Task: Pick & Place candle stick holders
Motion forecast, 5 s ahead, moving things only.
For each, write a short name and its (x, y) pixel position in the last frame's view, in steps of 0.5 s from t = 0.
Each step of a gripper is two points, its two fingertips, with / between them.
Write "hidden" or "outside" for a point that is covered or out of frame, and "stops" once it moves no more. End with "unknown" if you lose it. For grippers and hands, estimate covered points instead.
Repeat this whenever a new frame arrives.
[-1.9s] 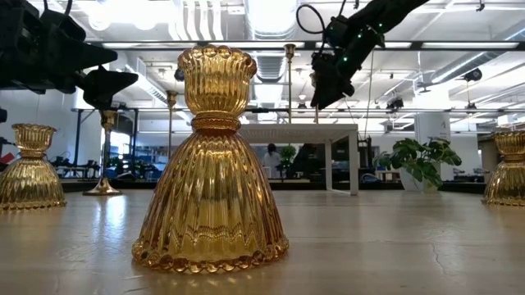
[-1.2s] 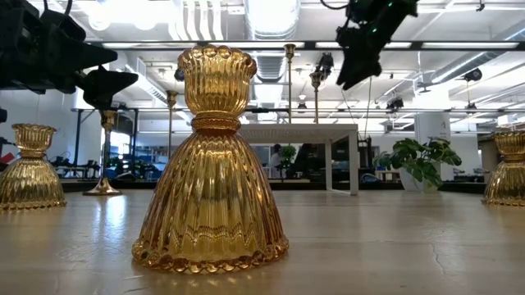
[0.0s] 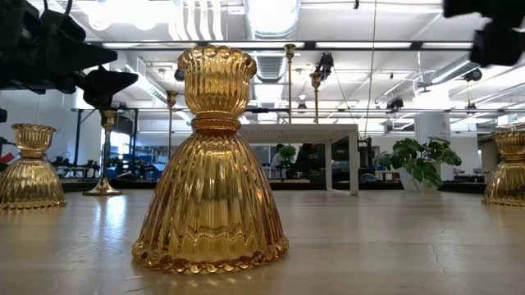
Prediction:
amber ribbed glass candle holder: (514, 170) (514, 170) (514, 170) (514, 170) (510, 170) (495, 171) (487, 172) (480, 172) (471, 171) (461, 150) (440, 93)
robot's right gripper: (492, 42)/(485, 66) outside outside outside outside (493, 175)/(508, 170) (477, 169)/(496, 162) (460, 167)/(480, 161) (453, 175)/(469, 172) (452, 154)/(461, 153) (429, 82)/(435, 85)

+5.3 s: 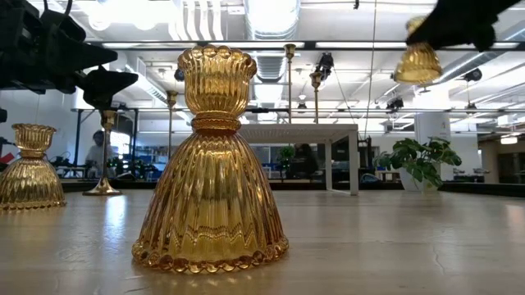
amber ribbed glass candle holder: (418, 52) (373, 55) (331, 78) (306, 92) (296, 105) (297, 107) stops
robot's right gripper: (407, 45)/(411, 51) (364, 49)/(367, 54) (322, 71)/(326, 75) (293, 85)/(297, 87) (286, 100)/(290, 101) (289, 103)/(293, 104) (290, 108)/(294, 109) (290, 109)/(294, 111) stops

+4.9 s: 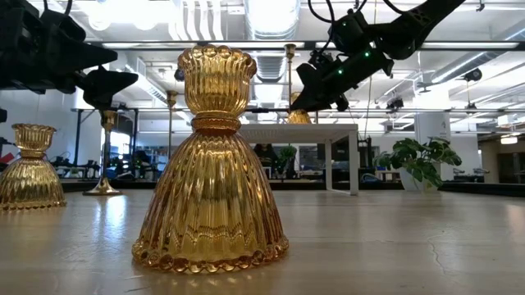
amber ribbed glass candle holder: (212, 166) (212, 166) (212, 166) (212, 166) (212, 166) (212, 166) (212, 166) (212, 166) (204, 167) (192, 149) (265, 131)
robot's right gripper: (291, 111)/(296, 113) (289, 111)/(298, 115) (286, 108)/(299, 114) (298, 98)/(310, 105) (335, 55)/(336, 70) outside/(390, 14) (390, 80)/(367, 105) (326, 110)/(302, 136) (170, 89)/(186, 138) (125, 131)/(146, 148) (232, 149)/(238, 153)

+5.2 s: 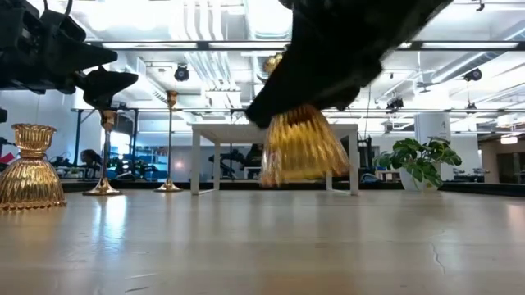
amber ribbed glass candle holder: (299, 123) (301, 79) (286, 72) (272, 89) (272, 99) (274, 102) (275, 106) stops
robot's right gripper: (254, 120)/(260, 125) (285, 60)/(294, 67) (277, 65)/(288, 68) (264, 88)/(275, 89) (263, 96)/(274, 97) (264, 99)/(274, 100) (264, 103)/(275, 103) (263, 108)/(273, 109) stops

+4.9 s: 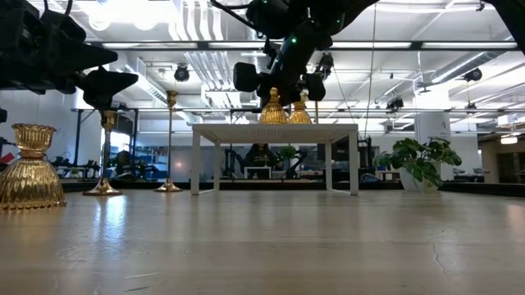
robot's right gripper: (263, 110)/(272, 111) (261, 111)/(274, 113) (255, 113)/(277, 115) (255, 111)/(277, 113) (256, 103)/(277, 103) (275, 93)/(295, 92) (262, 81)/(281, 83) outside outside/(409, 0) (389, 72)/(389, 72) (407, 82)/(407, 82)

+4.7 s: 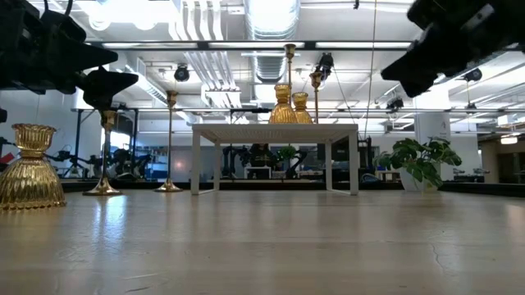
robot's left gripper: (136, 79)/(117, 58) (136, 79)/(117, 58) (136, 79)/(117, 58) (136, 79)/(117, 58) (137, 77)/(119, 57) (135, 39)/(120, 14) (132, 35)/(127, 11) (96, 49)/(117, 50) (120, 78)/(135, 77) (129, 78)/(140, 74) (152, 66)/(164, 63)
robot's right gripper: (382, 75)/(382, 75) (418, 83)/(418, 83) (432, 75)/(431, 75) stops

